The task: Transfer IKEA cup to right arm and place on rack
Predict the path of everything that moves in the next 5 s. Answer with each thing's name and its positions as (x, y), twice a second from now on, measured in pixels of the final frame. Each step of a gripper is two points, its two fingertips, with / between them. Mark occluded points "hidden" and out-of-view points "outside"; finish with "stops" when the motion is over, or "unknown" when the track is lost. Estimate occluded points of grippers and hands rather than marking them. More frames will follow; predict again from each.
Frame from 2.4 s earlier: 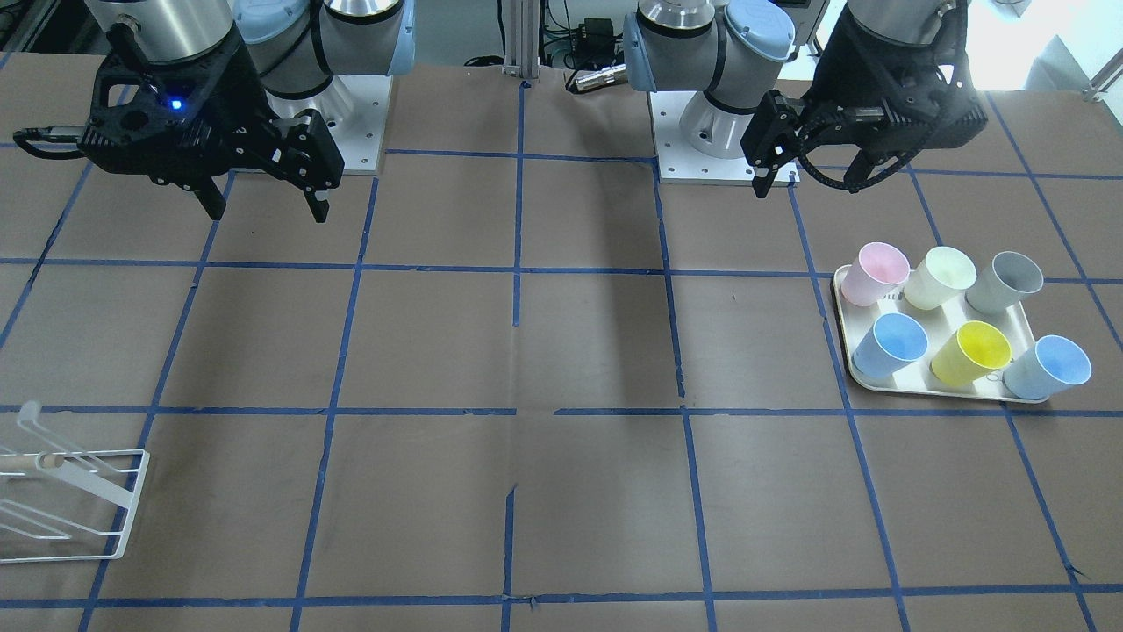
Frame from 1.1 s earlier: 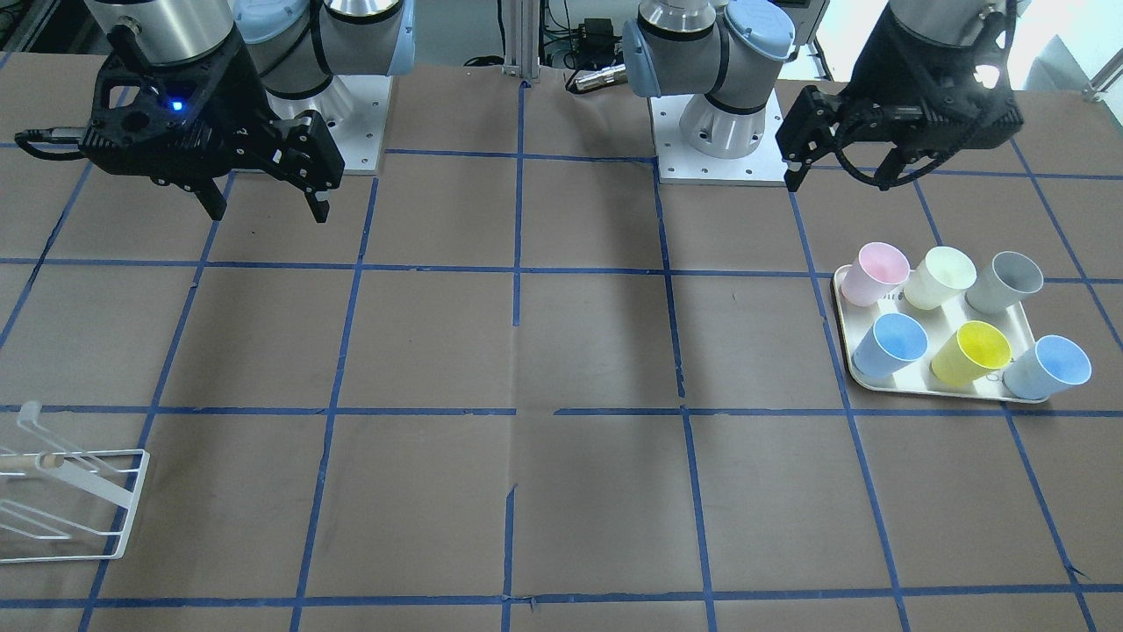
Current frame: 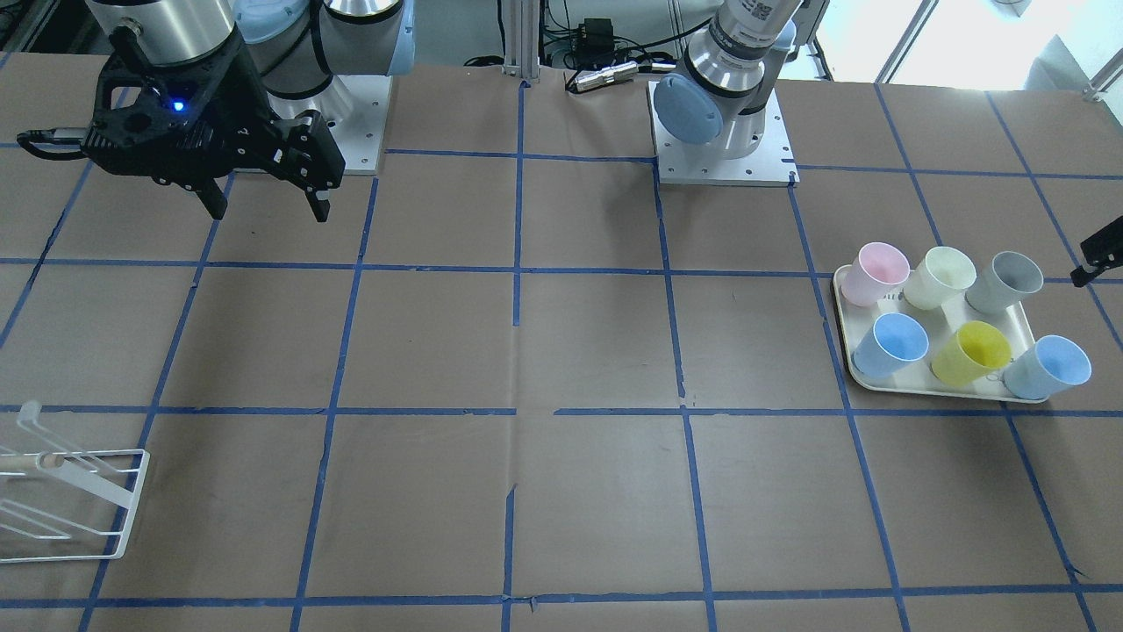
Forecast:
light blue cup: (1048, 367) (1048, 367) (1048, 367) (1048, 367) (1048, 365) (1061, 349) (1076, 330) (912, 287) (731, 241) (590, 198) (505, 158)
robot's left gripper: outside/(1076, 282) outside/(1083, 325) (1120, 348)/(1064, 338) (1102, 356)/(1054, 347) (1087, 360)/(1055, 353) (1079, 355)/(1077, 355) (1111, 334)/(1109, 334) (1017, 291)/(1015, 291) (762, 251)/(760, 250) (605, 211)/(604, 210) (505, 176)/(505, 175)
robot's right gripper: (320, 215)/(228, 213) (320, 215)/(228, 213) (320, 215)/(228, 213) (320, 215)/(228, 213) (320, 215)/(228, 213) (320, 215)/(228, 213) (319, 215)/(227, 213) (308, 211)/(215, 208) (280, 190)/(193, 191) (250, 174)/(180, 185) (246, 124)/(215, 147)

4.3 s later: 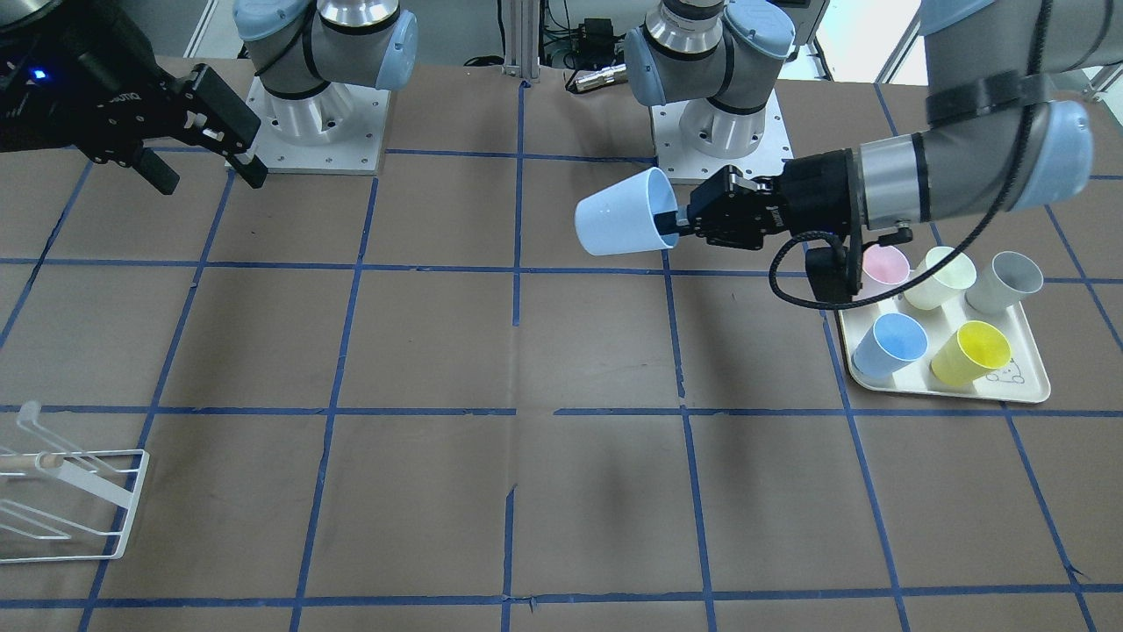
light blue cup: (625, 214) (540, 174) (459, 133) (434, 91) (424, 79) (419, 79) (419, 79) (419, 79) (420, 80) (422, 82) (393, 107)
robot's left gripper: (657, 229)/(656, 228) (542, 184)/(542, 183) (473, 156)/(473, 154) (440, 116)/(441, 114) (432, 104)/(433, 103) (429, 104)/(430, 102) (429, 105)/(430, 104) (429, 106)/(430, 104) (429, 106)/(430, 104) (427, 116)/(433, 101) (430, 128)/(446, 91)
robot's right gripper: (261, 182)/(181, 188) (234, 149)/(189, 168) (267, 92)/(253, 117) (283, 76)/(278, 100) (326, 75)/(314, 98) (369, 64)/(354, 92) (391, 56)/(371, 85) (407, 54)/(385, 83) (411, 64)/(392, 87) (411, 68)/(394, 89) (398, 80)/(380, 102)

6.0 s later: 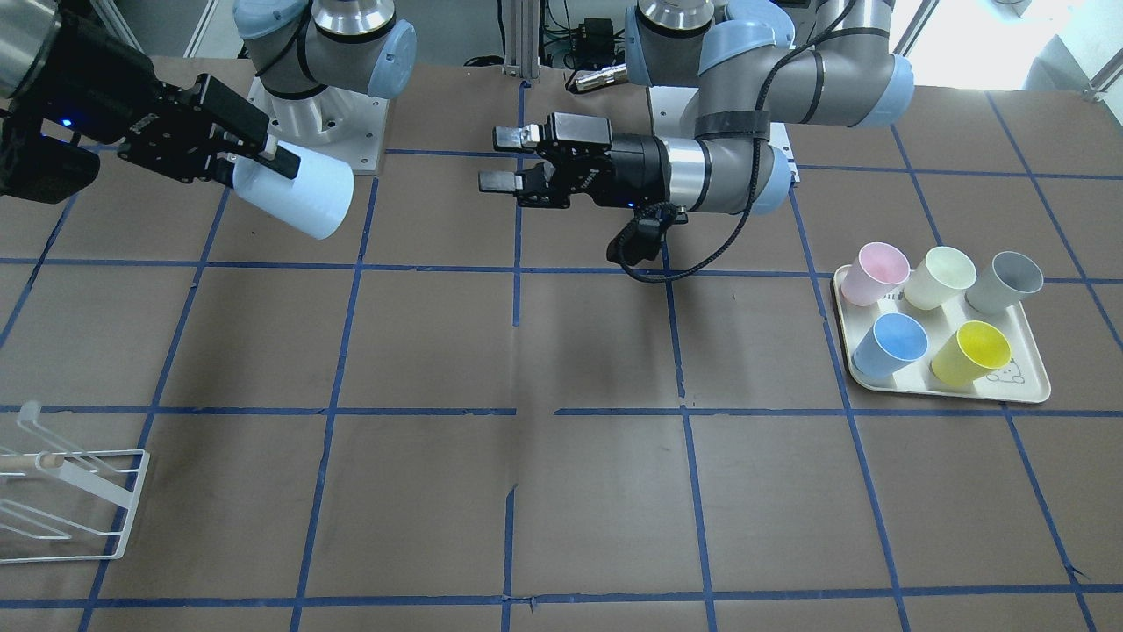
light blue cup: (295, 188) (163, 268) (64, 331) (5, 378) (11, 401) (26, 411) (42, 420) (49, 422) stops
robot's left gripper: (476, 178)/(489, 140) (580, 281)/(573, 256) (750, 345)/(710, 337) (848, 309)/(764, 303) (837, 191)/(742, 189) (865, 176)/(776, 177) (847, 177)/(761, 176) stops
robot's right gripper: (297, 170)/(262, 185) (184, 255)/(129, 258) (56, 319)/outside outside (19, 381)/outside (46, 391)/outside (50, 405)/outside (57, 407)/outside (35, 359)/outside (44, 250)/outside (111, 195)/(17, 192)

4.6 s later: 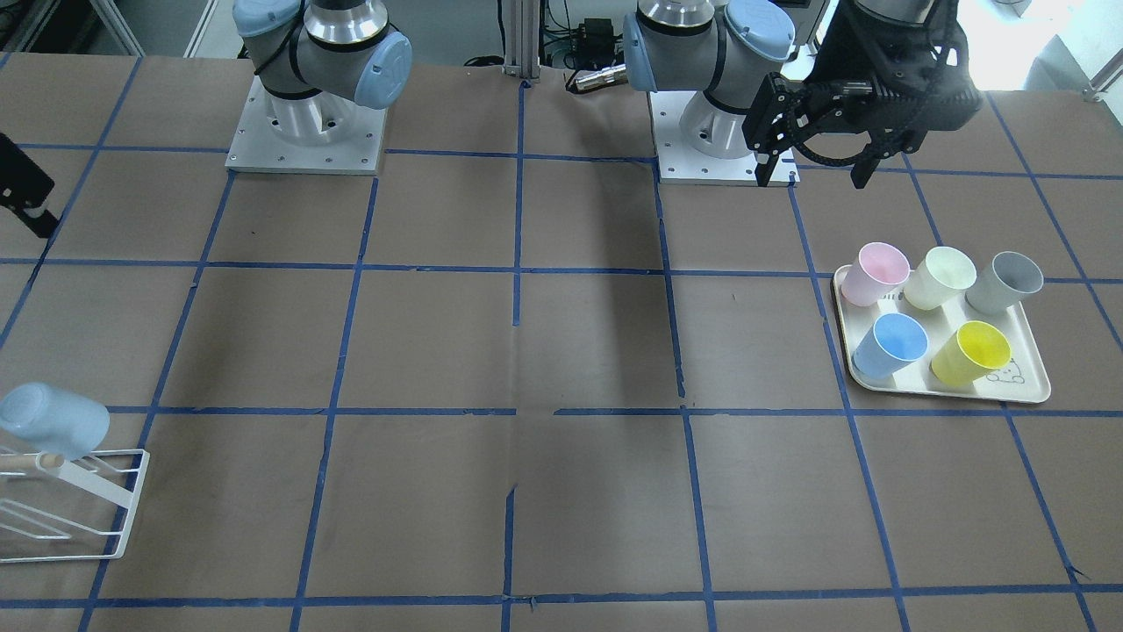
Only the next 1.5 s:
robot's right gripper: (49, 236)/outside (129, 193)/(34, 190) (293, 174)/(199, 175) (358, 185)/(265, 187)

